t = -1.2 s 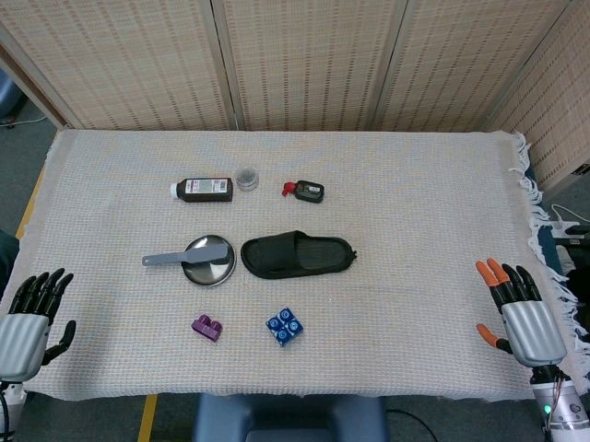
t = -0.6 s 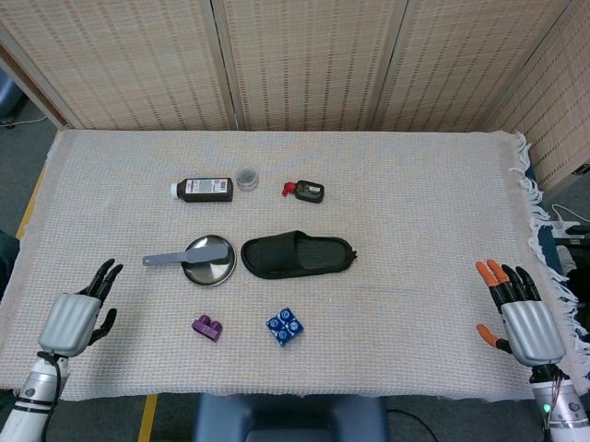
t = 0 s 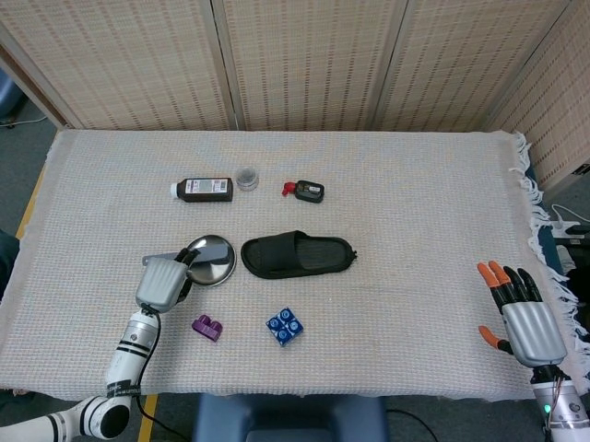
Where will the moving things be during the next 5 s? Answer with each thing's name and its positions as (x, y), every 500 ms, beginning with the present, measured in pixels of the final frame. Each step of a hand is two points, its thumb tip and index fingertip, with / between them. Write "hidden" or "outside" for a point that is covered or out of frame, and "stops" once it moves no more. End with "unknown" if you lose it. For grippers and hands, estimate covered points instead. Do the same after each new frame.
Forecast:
grey shoe brush: (187, 255) (187, 255) (187, 255) (187, 256) (189, 256) (198, 254) (214, 248) (227, 245) (239, 250) (248, 252) (249, 250)
left robot hand: (190, 281)/(198, 250) (194, 269)/(202, 240) (195, 266)/(207, 240) (197, 265)/(209, 241) (200, 265)/(211, 241) (209, 264)/(218, 237) (226, 258)/(234, 229) (239, 255)/(248, 226) (249, 258)/(257, 231) (258, 260)/(267, 236) (259, 259)/(270, 236)
right robot hand: (480, 327)/(479, 264) (480, 328)/(479, 265) (480, 329)/(479, 266) (481, 329)/(479, 266) (478, 330)/(474, 267) (452, 314)/(440, 262) (393, 284)/(371, 249) (353, 280)/(329, 252) (351, 286)/(326, 260) stops

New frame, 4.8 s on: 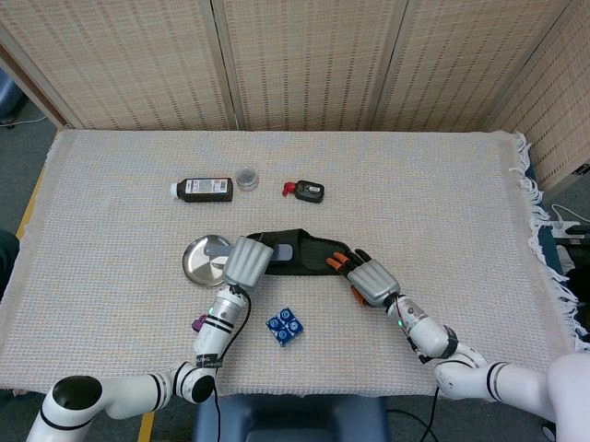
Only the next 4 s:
grey shoe brush: (251, 251) (245, 249) (260, 255) (247, 247) (242, 256) (208, 257) (199, 253) stops
left robot hand: (262, 260)/(273, 238) (255, 258)/(265, 235) (268, 263)/(282, 242) (257, 256)/(268, 233) (253, 265)/(264, 242) (221, 267)/(229, 243) (207, 264)/(214, 242) (204, 266)/(212, 241) (149, 298)/(150, 258)
right robot hand: (352, 286)/(327, 260) (353, 286)/(328, 260) (352, 287)/(327, 262) (354, 286)/(329, 258) (356, 285)/(331, 250) (358, 285)/(333, 237) (355, 294)/(328, 246) (359, 295)/(333, 246) (401, 306)/(381, 253)

